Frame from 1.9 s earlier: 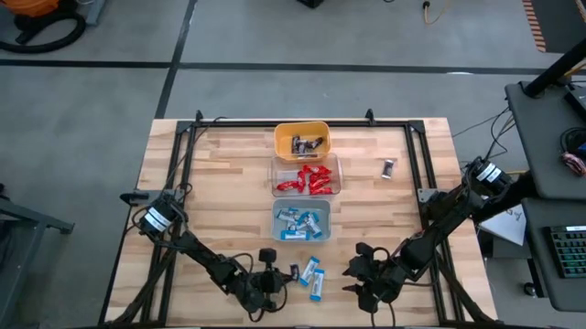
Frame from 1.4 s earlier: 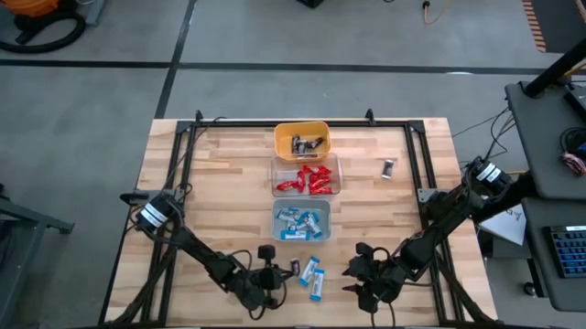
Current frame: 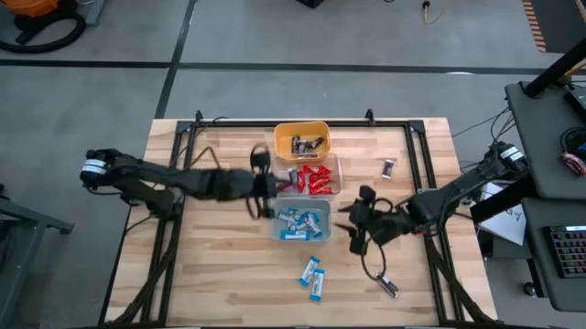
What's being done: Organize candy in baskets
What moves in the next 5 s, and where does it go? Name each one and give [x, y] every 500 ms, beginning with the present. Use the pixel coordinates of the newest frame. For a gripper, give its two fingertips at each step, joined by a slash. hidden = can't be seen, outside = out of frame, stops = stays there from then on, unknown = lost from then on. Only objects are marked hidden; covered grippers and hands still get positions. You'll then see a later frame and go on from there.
brown and silver candy bar: [293, 178] [290, 141] [291, 132] [292, 139] [290, 144] [288, 149] stops
robot's left gripper: [291, 182]/[291, 182] [280, 133]/[280, 133] [292, 135]/[292, 135] [291, 137]/[292, 140] [284, 147]/[286, 154] [277, 184]/[278, 191] [277, 189]/[278, 197] stops
robot's right gripper: [336, 224]/[338, 212] [334, 193]/[338, 182] [336, 189]/[341, 179] [336, 190]/[341, 179] [337, 208]/[342, 198] [359, 229]/[365, 222] [387, 267]/[394, 259] [386, 285]/[394, 278] [383, 287]/[389, 279] [383, 281]/[383, 281] [375, 253]/[375, 253]

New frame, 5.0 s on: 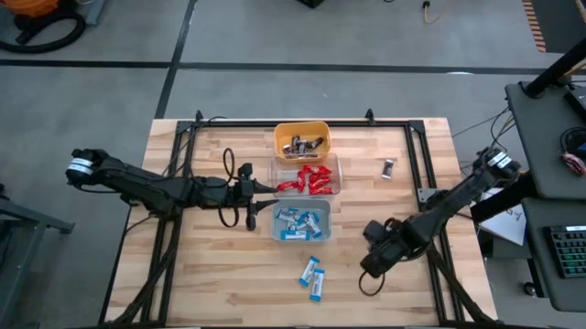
brown and silver candy bar: hidden [342, 181] [324, 143] [313, 130] [307, 134] [298, 143] stops
robot's left gripper: [278, 192]/[279, 199] [280, 189]/[282, 197] [278, 182]/[280, 189] [278, 177]/[280, 184] [278, 177]/[280, 184] [278, 183]/[280, 189] [286, 205]/[286, 212] [292, 256]/[291, 264] [303, 281]/[300, 289] [307, 280]/[304, 293] [307, 275]/[304, 288]
robot's right gripper: [375, 253]/[375, 253] [347, 191]/[347, 191] [322, 134]/[322, 134] [312, 124]/[312, 124] [310, 128]/[313, 123] [341, 145]/[347, 139] [353, 194]/[356, 188] [361, 245]/[362, 238] [336, 280]/[336, 273] [323, 280]/[323, 276] [321, 280]/[322, 276]

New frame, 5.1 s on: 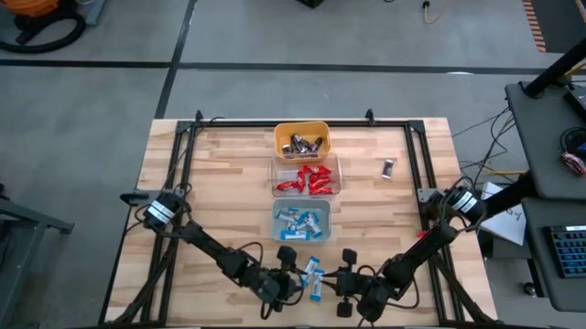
robot's left gripper: [307, 275]/[304, 288] [307, 270]/[304, 283] [306, 269]/[303, 282] [307, 271]/[305, 282] [306, 275]/[306, 275] [304, 272]/[304, 273] [305, 273]/[304, 273] [304, 274]/[304, 274] [297, 278]/[297, 279] [297, 279]/[297, 280] [299, 262]/[299, 262]
robot's right gripper: [321, 280]/[322, 276] [321, 280]/[321, 277] [321, 280]/[321, 277] [320, 281]/[321, 277] [320, 280]/[321, 277] [322, 278]/[322, 275] [321, 280]/[322, 273] [322, 292]/[322, 278] [320, 292]/[319, 278] [316, 284]/[316, 275] [317, 277]/[317, 275]

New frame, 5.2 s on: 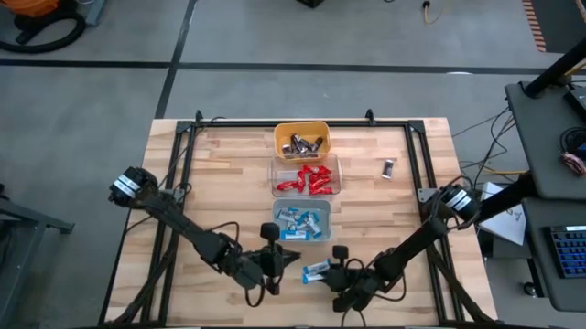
brown and silver candy bar: [388, 169] [388, 169] [388, 169] [388, 169] [388, 169] [388, 169] [388, 169] [387, 169] hidden [330, 125] [316, 131]
blue and white candy bar: [317, 278] [306, 243] [301, 231] stops
robot's left gripper: [300, 255]/[300, 256] [293, 242]/[293, 242] [270, 206]/[270, 206] [269, 204]/[269, 204] [268, 192]/[268, 192] [263, 192]/[263, 192] stops
robot's right gripper: [318, 277]/[318, 275] [315, 249]/[315, 247] [303, 221]/[304, 216] [324, 175]/[330, 167] [384, 147]/[392, 143] [387, 156]/[396, 154] [386, 166]/[394, 164] [386, 171]/[387, 170] [379, 149]/[380, 148] [328, 123]/[328, 122] [312, 128]/[314, 125]

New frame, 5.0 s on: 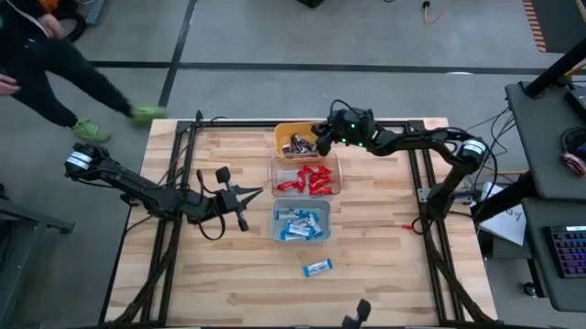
brown and silver candy bar: [316, 131] [312, 138] [309, 142] stops
robot's left gripper: [263, 189]/[263, 189] [263, 188]/[263, 188] [281, 215]/[281, 215] [287, 265]/[287, 265] [299, 278]/[299, 284] [308, 275]/[309, 291] [313, 271]/[315, 287] [313, 262]/[316, 277] [315, 267]/[316, 274] stops
robot's right gripper: [312, 128]/[314, 125] [318, 128]/[322, 122] [335, 182]/[336, 175] [348, 237]/[349, 230] [349, 265]/[350, 258] [351, 270]/[351, 263] [349, 271]/[350, 264] stops

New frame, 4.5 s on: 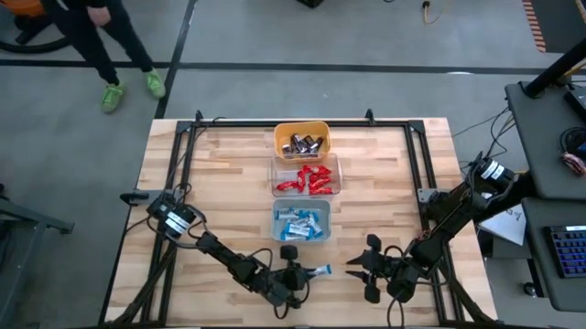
blue and white candy bar: [317, 271] [318, 269] [311, 245] [298, 208] [285, 170] [281, 160] [283, 167] [286, 178] [290, 194] [293, 210] [293, 212]
robot's left gripper: [315, 272]/[315, 274] [316, 270]/[317, 272] [306, 263]/[306, 266] [288, 240]/[288, 243] [281, 178]/[281, 178] [276, 149]/[276, 149] [272, 139]/[272, 139] [285, 191]/[285, 191] [289, 211]/[289, 211] [293, 210]/[293, 210] [290, 205]/[289, 211]
robot's right gripper: [346, 271]/[347, 265] [346, 270]/[346, 263] [345, 266]/[346, 259] [333, 253]/[334, 246] [322, 216]/[322, 209] [326, 190]/[327, 183] [330, 164]/[332, 158] [330, 163]/[332, 157] [330, 170]/[331, 164] [330, 170]/[331, 164] [330, 174]/[330, 169]

